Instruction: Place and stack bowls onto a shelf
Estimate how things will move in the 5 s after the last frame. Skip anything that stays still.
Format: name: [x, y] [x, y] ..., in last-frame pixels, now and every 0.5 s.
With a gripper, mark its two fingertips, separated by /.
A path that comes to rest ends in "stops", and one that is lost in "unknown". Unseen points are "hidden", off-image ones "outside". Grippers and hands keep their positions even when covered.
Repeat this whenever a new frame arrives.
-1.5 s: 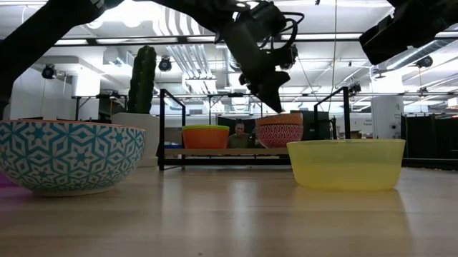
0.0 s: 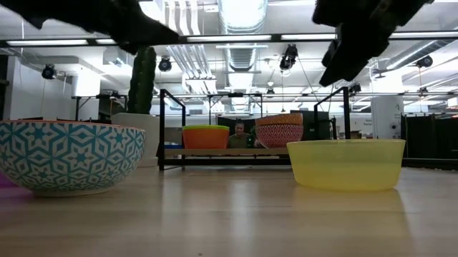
yellow plastic bowl: [346, 164] [340, 164] [333, 164] [315, 156] [253, 117] [213, 103] [210, 123] [210, 132] stops
robot's left gripper: [176, 38]/[176, 36] [165, 39]/[165, 38] [165, 39]/[165, 37] [165, 32]/[165, 30] [154, 6]/[153, 4] [152, 6]/[152, 3] [152, 7]/[151, 5] [151, 17]/[151, 14] [155, 34]/[155, 31] [135, 98]/[137, 97] [90, 108]/[95, 109]
robot's right gripper: [323, 84]/[323, 84] [305, 106]/[301, 109] [313, 156]/[307, 155] [296, 153]/[296, 153] [226, 88]/[226, 88] [226, 103]/[226, 103] [220, 113]/[222, 114] [216, 88]/[219, 90] [237, 40]/[238, 43] [301, 31]/[299, 34] [324, 47]/[321, 50]

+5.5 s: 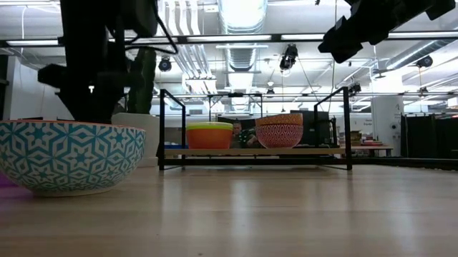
dark blue patterned bowl: hidden hidden hidden [247, 51] [266, 84] [276, 105] [275, 112] stops
robot's left gripper: [91, 136]/[101, 138] [93, 164]/[99, 166] [129, 133]/[129, 133] [255, 52]/[255, 52] [283, 88]/[283, 88] [286, 103]/[287, 104] [283, 99]/[286, 101] [275, 79]/[278, 80] [281, 89]/[286, 91] [281, 58]/[284, 57] [241, 55]/[243, 48]
robot's right gripper: [324, 45]/[321, 47] [325, 46]/[322, 48] [348, 47]/[344, 50] [365, 32]/[360, 36] [369, 32]/[364, 36] [371, 38]/[366, 41] [370, 36]/[364, 40] [365, 37]/[360, 40] [359, 38]/[354, 41] [348, 43]/[347, 43] [340, 35]/[340, 35]

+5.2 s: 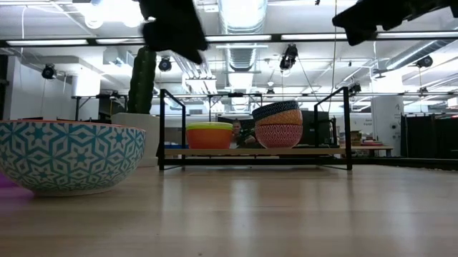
purple plastic bowl: [17, 164] [17, 164] [17, 164] [17, 164] [26, 119] [81, 98] [147, 87] [213, 76] [208, 114] [206, 119] [207, 125]
robot's left gripper: [200, 62]/[204, 51] [92, 86]/[91, 77] outside outside outside [125, 30]/[125, 30] [200, 59]/[200, 59] [218, 67]/[218, 67] [211, 109]/[211, 109] [210, 113]/[210, 113] [210, 113]/[211, 114]
robot's right gripper: [335, 20]/[335, 20] [335, 27]/[335, 27] [336, 27]/[336, 27] [337, 29]/[337, 29] [337, 29]/[337, 29] [337, 29]/[337, 29] [339, 33]/[339, 33] stops

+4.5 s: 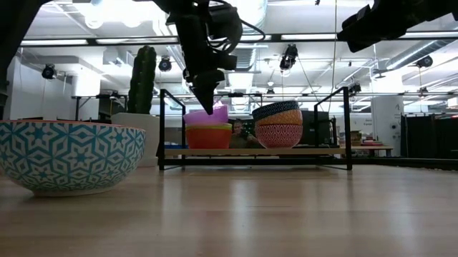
purple plastic bowl: [206, 119] [207, 125] [208, 130] stops
teal and white star-patterned bowl: [68, 156] [68, 156] [68, 156] [68, 156] [68, 156] [68, 156] [68, 156] [71, 156] [97, 141] [165, 94] [215, 99]
robot's left gripper: [210, 113]/[210, 113] [210, 113]/[211, 114] [201, 91]/[203, 93] [216, 12]/[215, 5] outside [164, 22]/[165, 18] [158, 22]/[158, 17] [156, 17]/[155, 12] [157, 14]/[156, 10] [159, 6]/outside [159, 6]/outside
robot's right gripper: [340, 35]/[340, 35] [340, 35]/[340, 35] [340, 35]/[340, 35] [327, 32]/[327, 32] [281, 37]/[281, 37] [223, 75]/[223, 75] [149, 98]/[155, 103] [127, 138]/[144, 143] [135, 150]/[136, 150] [196, 87]/[196, 87] [277, 78]/[277, 78]

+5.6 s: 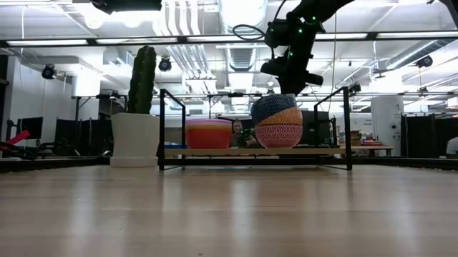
robot's left gripper: [159, 6]/[159, 1] [159, 6]/[159, 1] [159, 8]/[158, 3] [159, 8]/[158, 3] [159, 8]/[158, 3] [158, 9]/[158, 4] [158, 11]/[157, 7] [158, 11]/[157, 7] [158, 11]/[157, 7] [157, 14]/[156, 10] [145, 44]/[143, 43]
robot's right gripper: [283, 104]/[285, 104] [282, 103]/[284, 104] [282, 100]/[285, 101] [266, 82]/[269, 82] [250, 95]/[250, 95] [256, 107]/[256, 107] [246, 83]/[246, 83] [254, 104]/[254, 104] [255, 100]/[255, 100] [263, 66]/[263, 66] [304, 50]/[304, 50]

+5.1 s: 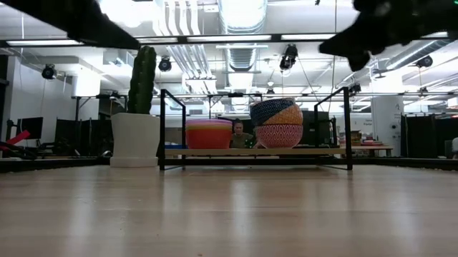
robot's left gripper: [140, 45]/[138, 42] [117, 48]/[116, 43] [109, 62]/[109, 60] [110, 74]/[111, 72] [108, 78]/[109, 77] stops
robot's right gripper: [316, 48]/[316, 48] [351, 45]/[351, 45] [363, 49]/[363, 49] [365, 63]/[365, 63] [363, 78]/[363, 78] stops

